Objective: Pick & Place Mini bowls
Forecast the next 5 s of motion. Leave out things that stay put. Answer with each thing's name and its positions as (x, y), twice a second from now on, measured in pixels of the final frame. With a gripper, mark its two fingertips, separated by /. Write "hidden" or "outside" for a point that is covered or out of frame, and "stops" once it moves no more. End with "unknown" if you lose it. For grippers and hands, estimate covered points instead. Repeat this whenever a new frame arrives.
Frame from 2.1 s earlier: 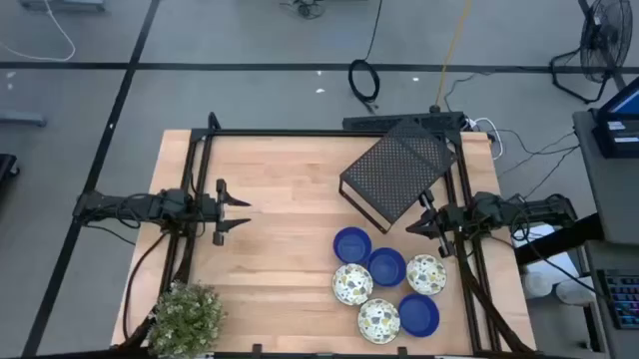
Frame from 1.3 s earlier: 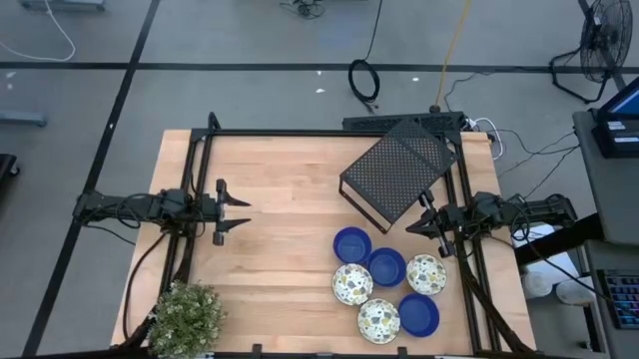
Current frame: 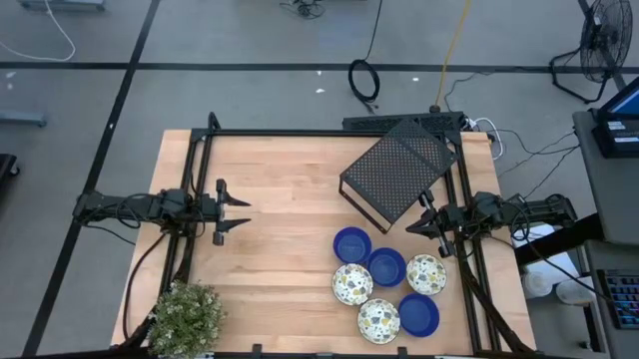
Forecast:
right gripper: (406, 228)/(406, 230) (406, 228)/(406, 230) (406, 228)/(406, 230) (409, 225)/(410, 227) (412, 221)/(413, 223) (415, 217)/(416, 219) (408, 210)/(408, 227) (416, 220)/(420, 237) (421, 237)/(428, 252) (423, 244)/(431, 258) (425, 248)/(433, 260)

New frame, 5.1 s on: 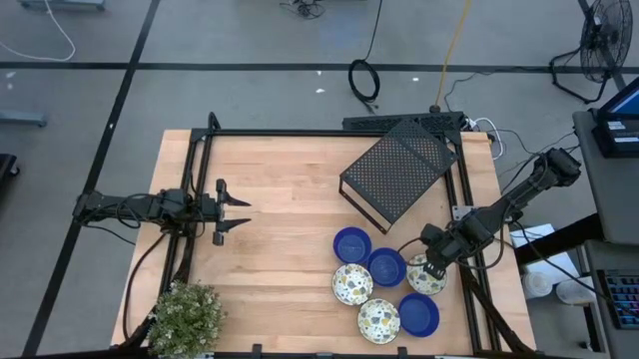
speckled bowl with yellow outside: (426, 274) (426, 274) (428, 277) (429, 278) (428, 273) (427, 271) (422, 273) (416, 276) (413, 280) (410, 278) (404, 267)
blue bowl: (418, 315) (418, 315) (421, 322) (424, 328) stops
right gripper: (425, 248)/(433, 260) (425, 250)/(433, 262) (427, 254)/(433, 263) (430, 257)/(433, 262) (430, 253)/(433, 258) (429, 251)/(432, 256) (421, 254)/(423, 259) (413, 258)/(415, 261) (408, 260)/(411, 263) (406, 257)/(410, 260) (401, 244)/(405, 247)

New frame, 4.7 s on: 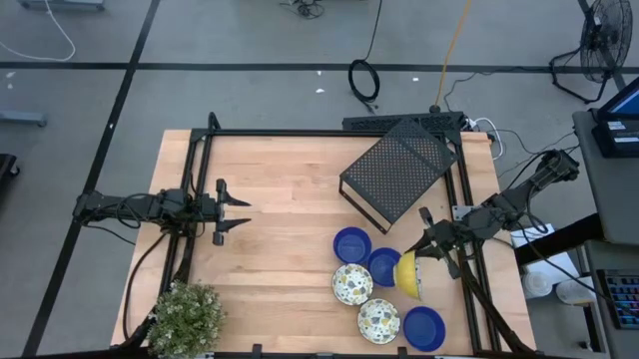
speckled bowl with yellow outside: (408, 275) (401, 261) (392, 245) (387, 224) (384, 206) (384, 190) (387, 178) (390, 166) (395, 156) (402, 146) (408, 137)
right gripper: (404, 253)/(408, 256) (399, 238)/(403, 241) (394, 223)/(397, 226) (393, 205)/(395, 209) (393, 189)/(395, 193) (395, 175)/(396, 179) (399, 164)/(399, 168) (403, 154)/(402, 158) (409, 145)/(408, 149) (417, 136)/(416, 140) (425, 127)/(423, 131)

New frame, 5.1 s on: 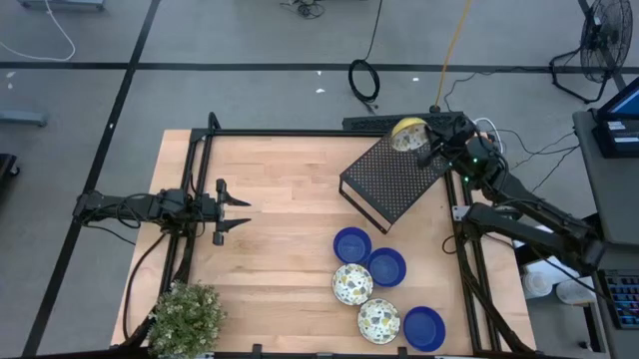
speckled bowl with yellow outside: (409, 135) (418, 129) (427, 124) (431, 125) (433, 139) (427, 156) (426, 158) (426, 152) (424, 148) stops
right gripper: (426, 126)/(424, 130) (435, 120)/(433, 124) (445, 117)/(442, 121) (449, 118)/(446, 122) (450, 130)/(446, 134) (444, 145)/(440, 149) (443, 148)/(439, 152) (443, 143)/(439, 147) (442, 138)/(436, 144) stops

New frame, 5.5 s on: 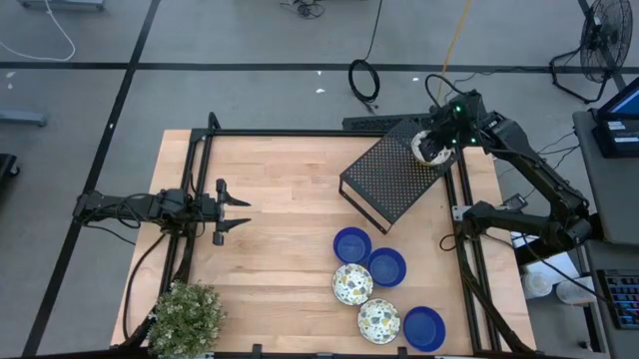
right gripper: (442, 135)/(430, 147) (401, 149)/(396, 159) (382, 183)/(383, 195) (387, 227)/(391, 238) (389, 255)/(394, 267) (390, 280)/(396, 292) (390, 304)/(397, 318) (396, 306)/(404, 319) (395, 306)/(404, 319) stops

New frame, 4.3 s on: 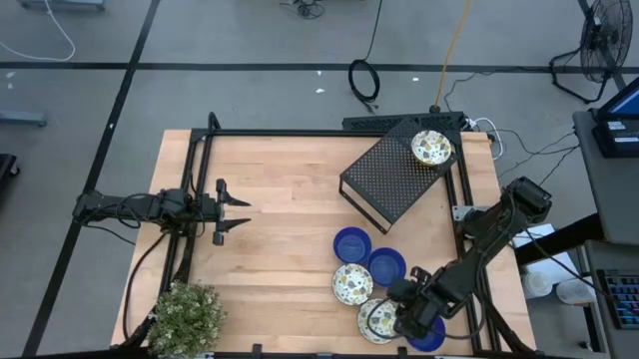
right gripper: (393, 306)/(402, 319) (390, 306)/(399, 319) (389, 307)/(398, 319) (387, 308)/(396, 320) (385, 308)/(394, 320) (385, 309)/(394, 320) (385, 309)/(394, 320) (385, 309)/(393, 320) (385, 311)/(392, 319) stops

